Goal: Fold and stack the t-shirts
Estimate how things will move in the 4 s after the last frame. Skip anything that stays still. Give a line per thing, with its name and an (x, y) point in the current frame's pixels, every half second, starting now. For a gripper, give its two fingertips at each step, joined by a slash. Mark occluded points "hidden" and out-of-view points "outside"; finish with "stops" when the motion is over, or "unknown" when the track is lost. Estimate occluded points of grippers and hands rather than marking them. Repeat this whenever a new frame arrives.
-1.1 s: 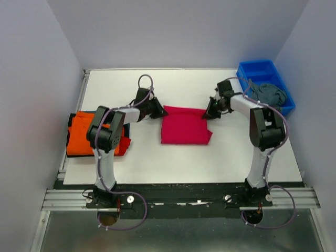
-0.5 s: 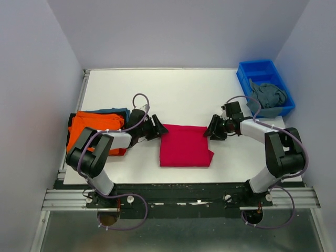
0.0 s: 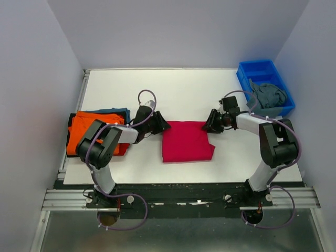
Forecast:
crimson folded t-shirt: (186, 142) (182, 140) (167, 135) (132, 122) (98, 134) (93, 132) stops
robot's left gripper: (166, 128)/(171, 126) (166, 129)/(166, 129) (150, 121)/(150, 121) (101, 106)/(101, 106) (61, 121)/(61, 121) (61, 117)/(61, 117) (62, 112)/(77, 103) (119, 111)/(135, 105) (148, 131)/(163, 131)
robot's right gripper: (202, 129)/(206, 131) (200, 132)/(200, 132) (190, 127)/(190, 127) (152, 114)/(152, 114) (115, 126)/(115, 126) (108, 123)/(108, 123) (118, 113)/(130, 112) (177, 114)/(189, 115) (213, 129)/(226, 127)

